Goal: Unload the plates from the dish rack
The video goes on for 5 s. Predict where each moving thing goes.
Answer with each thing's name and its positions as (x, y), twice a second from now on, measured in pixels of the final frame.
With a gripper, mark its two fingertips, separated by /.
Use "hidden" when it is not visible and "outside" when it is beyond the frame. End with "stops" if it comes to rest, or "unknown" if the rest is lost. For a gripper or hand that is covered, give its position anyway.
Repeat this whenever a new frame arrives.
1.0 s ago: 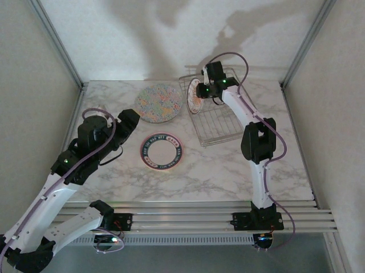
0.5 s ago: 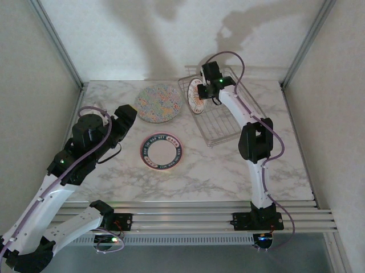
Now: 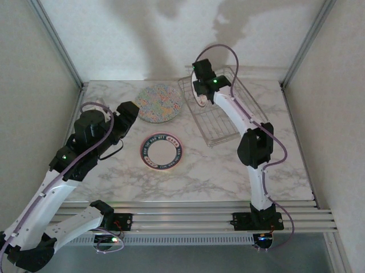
white plate with orange sunburst: (200, 88) (217, 67) (209, 81) (201, 94) (197, 101) (173, 114) (159, 137) (157, 149) (159, 152) (160, 152) (161, 151)
robot's left gripper: (130, 117)/(137, 105) (145, 112)/(152, 101) (170, 112)/(179, 102) (181, 109)/(187, 102) (183, 106)/(183, 105) (158, 120)/(158, 120) (144, 146)/(144, 145) (145, 156)/(145, 156) (146, 157)/(146, 157) (147, 156)/(147, 156) (144, 157)/(150, 151)
robot's right gripper: (206, 84)/(207, 84) (229, 69)/(230, 69) (229, 93)/(230, 93) (217, 99)/(218, 100) (214, 102)/(218, 106) (218, 108)/(228, 110) (212, 151)/(225, 138) (210, 154)/(222, 140) (208, 154)/(220, 141) (207, 153)/(218, 139) (206, 152)/(218, 139)

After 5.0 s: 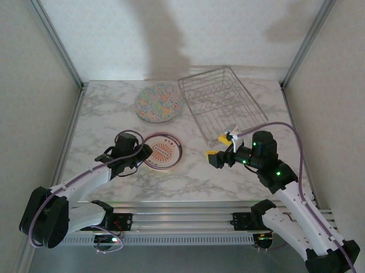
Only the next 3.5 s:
robot's left gripper: (144, 157)/(150, 151) (139, 157)/(148, 149) (121, 137)/(137, 123) (98, 138)/(116, 124) (93, 142)/(113, 132) (93, 138)/(112, 130) (93, 132)/(112, 124) (92, 140)/(111, 133)
robot's right gripper: (206, 152)/(218, 139) (206, 149)/(219, 137) (237, 127)/(260, 127) (246, 149)/(267, 152) (235, 140)/(255, 140) (236, 135)/(255, 136) (240, 134)/(259, 136) (240, 134)/(259, 136)

